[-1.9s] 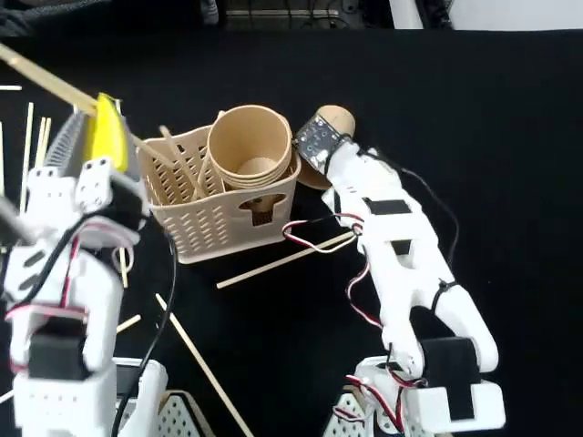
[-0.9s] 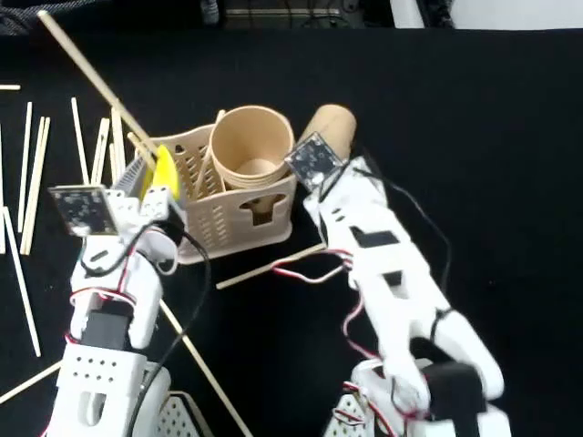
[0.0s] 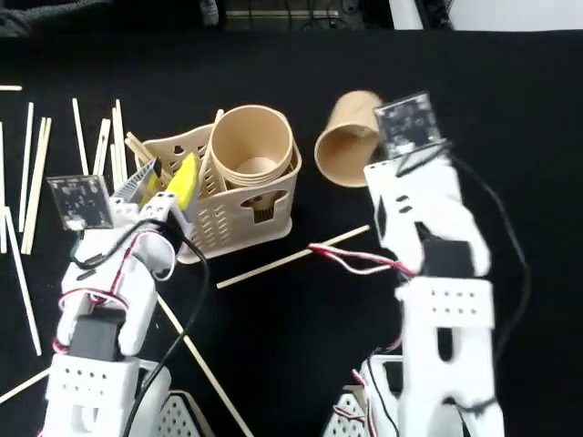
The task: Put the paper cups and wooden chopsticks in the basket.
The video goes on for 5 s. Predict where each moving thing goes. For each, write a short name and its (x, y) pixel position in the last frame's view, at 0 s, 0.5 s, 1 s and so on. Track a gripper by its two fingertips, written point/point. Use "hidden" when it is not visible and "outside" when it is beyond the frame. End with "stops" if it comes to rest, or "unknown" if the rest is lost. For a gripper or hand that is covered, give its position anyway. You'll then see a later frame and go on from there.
brown paper cup: (351, 139) (329, 132) (254, 132) (238, 134) (251, 139) stops
left gripper: (158, 158)/(193, 153) (72, 183)/(112, 168) (12, 208)/(50, 192) (19, 215)/(57, 204) (2, 209)/(37, 197) (0, 178)/(33, 162) (5, 175)/(38, 160) (10, 172)/(43, 157) (13, 171)/(45, 158) (16, 171)/(47, 159) (20, 171)/(50, 160)
right gripper: (372, 146)/(384, 140) (367, 115)/(381, 109) (286, 102)/(300, 95) (261, 102)/(278, 94) (277, 103)/(305, 91) (361, 109)/(394, 98) (399, 155)/(432, 150) (437, 200)/(470, 201) (437, 230)/(470, 233) (432, 246)/(465, 249) (432, 246)/(465, 249)

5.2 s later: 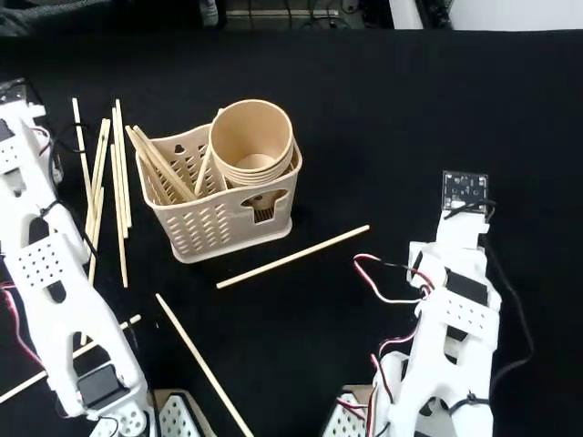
wooden chopstick: hidden hidden hidden hidden hidden (32, 204) hidden hidden hidden (50, 199) (53, 167)
left gripper: (22, 171)/(51, 160) (23, 171)/(51, 160) (27, 173)/(53, 162) (27, 174)/(53, 164) (12, 174)/(44, 161) (15, 182)/(49, 168) (21, 183)/(44, 172) (25, 185)/(39, 178) (33, 189)/(46, 182) (41, 183)/(54, 177) (49, 164)/(62, 158)
right gripper: (432, 246)/(465, 249) (427, 248)/(460, 252) (426, 249)/(459, 252) (426, 249)/(459, 252) (426, 249)/(458, 253) (425, 249)/(458, 253) (425, 249)/(458, 253) (425, 249)/(458, 253) (425, 249)/(458, 253) (425, 252)/(458, 255) (422, 257)/(456, 259)

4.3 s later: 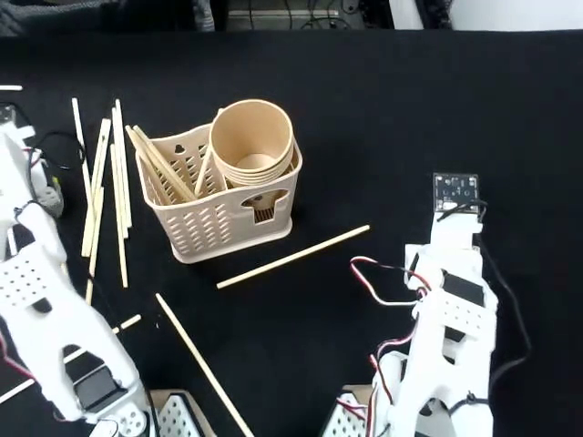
wooden chopstick: (293, 257) (293, 257) (293, 257) (293, 257) (293, 257) (293, 257) (293, 257) (293, 257) (296, 263) (300, 269) (309, 277)
wooden chopstick: (49, 211) (52, 180) (54, 148) (68, 114) (128, 95) (199, 184) (213, 202) stops
wooden chopstick: (98, 188) (98, 188) (98, 188) (98, 188) hidden (98, 188) (98, 188) (98, 188) (98, 188) (98, 188) (101, 201)
wooden chopstick: (92, 266) (92, 266) (92, 266) (92, 266) (92, 266) hidden (92, 266) (92, 266) (92, 266) (92, 266) (119, 260)
wooden chopstick: (119, 216) (119, 216) (119, 216) (119, 216) (119, 216) (119, 216) (119, 216) (119, 216) (119, 216) (119, 216) (108, 214)
left gripper: (38, 191)/(50, 185) (46, 172)/(59, 166) (54, 152)/(68, 146) (72, 127)/(87, 122) (115, 98)/(136, 92) (95, 142)/(144, 134) (18, 179)/(55, 161) (10, 205)/(44, 188) (25, 201)/(61, 186) (41, 191)/(79, 177) (80, 194)/(97, 187)
right gripper: (425, 249)/(458, 253) (423, 255)/(457, 258) (421, 260)/(455, 262) (415, 265)/(450, 266) (391, 274)/(423, 267) (345, 290)/(362, 265) (319, 270)/(328, 239) (311, 258)/(315, 239) (313, 265)/(316, 252) (316, 275)/(319, 266) (355, 290)/(358, 282)

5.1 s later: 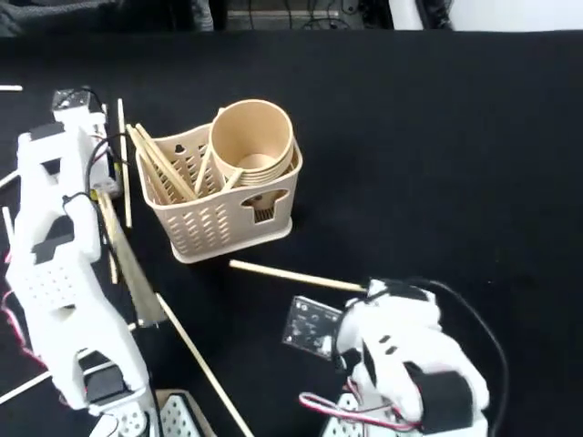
wooden chopstick: (312, 279) (305, 252) (290, 125) (303, 68) (331, 53) (324, 48) (251, 63) (159, 97) (170, 134) (200, 173) (200, 173)
wooden chopstick: (98, 196) (82, 191) (44, 164) (32, 102) (105, 92) (162, 135) (199, 166) (206, 164) hidden (210, 171) (210, 171)
wooden chopstick: (102, 205) (85, 196) (46, 168) (35, 105) (108, 90) (148, 131) (163, 173) (163, 180) (163, 177) (198, 188) (198, 188)
wooden chopstick: (126, 259) (114, 278) (122, 274) (122, 274) (122, 274) hidden (122, 274) stops
wooden chopstick: (105, 214) (89, 211) (49, 200) (102, 284) (137, 290) (142, 280) stops
left gripper: (89, 195)/(101, 190) (73, 188)/(86, 183) (38, 162)/(51, 157) (38, 120)/(58, 107) (116, 129)/(134, 121) (137, 164)/(165, 157) (75, 185)/(116, 168) (0, 221)/(34, 191) (0, 240)/(30, 213) (20, 241)/(52, 215) (69, 242)/(104, 218)
right gripper: (364, 293)/(368, 285) (375, 279)/(383, 269) (321, 175)/(335, 164) (303, 126)/(322, 121) (318, 109)/(337, 107) (305, 96)/(323, 96) (239, 102)/(256, 99) (156, 134)/(177, 123) (159, 139)/(194, 117) (187, 146)/(224, 118) (199, 197)/(228, 169)

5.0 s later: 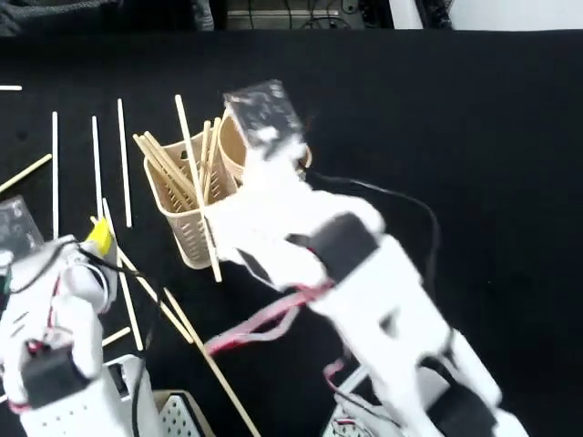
wooden chopstick: (55, 178) (55, 178) (55, 178) (55, 178) (55, 178) (55, 178) (57, 178) (60, 178) hidden hidden (13, 217)
wooden chopstick: (198, 188) (197, 180) (206, 187) (176, 138) (151, 136) (147, 138) stops
wooden chopstick: (142, 280) (142, 280) (142, 280) (142, 280) (142, 280) (142, 280) (142, 280) (142, 280) (142, 280) (142, 280) (133, 287)
left gripper: (69, 242)/(104, 218) (72, 262)/(105, 244) (70, 264)/(103, 246) (69, 264)/(103, 246) (59, 264)/(93, 246) (29, 257)/(63, 241) (30, 212)/(63, 198) (39, 172)/(66, 160) (35, 179)/(52, 170) (22, 175)/(35, 168) (14, 207)/(26, 201)
right gripper: (199, 197)/(228, 169) (194, 197)/(213, 181) (200, 195)/(213, 185) (199, 193)/(210, 185) (210, 212)/(220, 203) (351, 192)/(365, 184) (371, 215)/(390, 203) (323, 262)/(345, 243) (217, 322)/(233, 295) (189, 339)/(204, 315) (185, 343)/(196, 328)

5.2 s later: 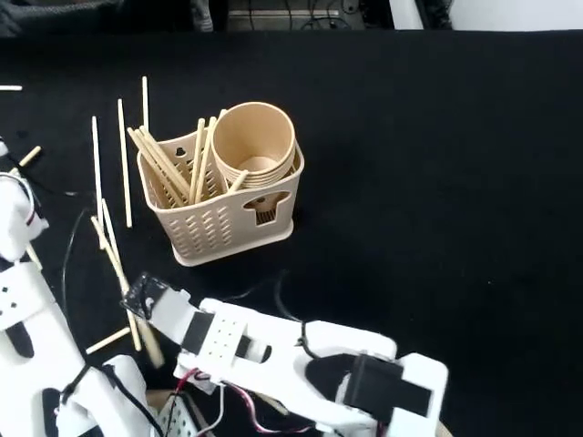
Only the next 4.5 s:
wooden chopstick: (217, 355) (232, 325) (315, 242) (330, 186) (272, 133) (174, 103) (181, 150) (191, 177) stops
wooden chopstick: (0, 184) (0, 184) hidden (0, 184) (0, 184) (0, 184) (0, 184) (0, 184) (0, 178) (0, 162)
wooden chopstick: (13, 217) (4, 187) (60, 81) (156, 129) (171, 177) stops
left gripper: (13, 229)/(25, 224) (0, 186)/(5, 180) (62, 99)/(78, 92) (123, 132)/(150, 123) (52, 186)/(92, 169) (5, 268)/(35, 247) (8, 283)/(40, 263) (2, 274)/(29, 257) (0, 250)/(18, 235) (0, 232)/(15, 220)
right gripper: (189, 341)/(198, 331) (240, 335)/(250, 326) (306, 255)/(324, 247) (312, 202)/(330, 195) (253, 153)/(272, 145) (169, 118)/(183, 114) (171, 132)/(197, 114) (182, 180)/(218, 145) (192, 219)/(228, 179) (211, 244)/(245, 205)

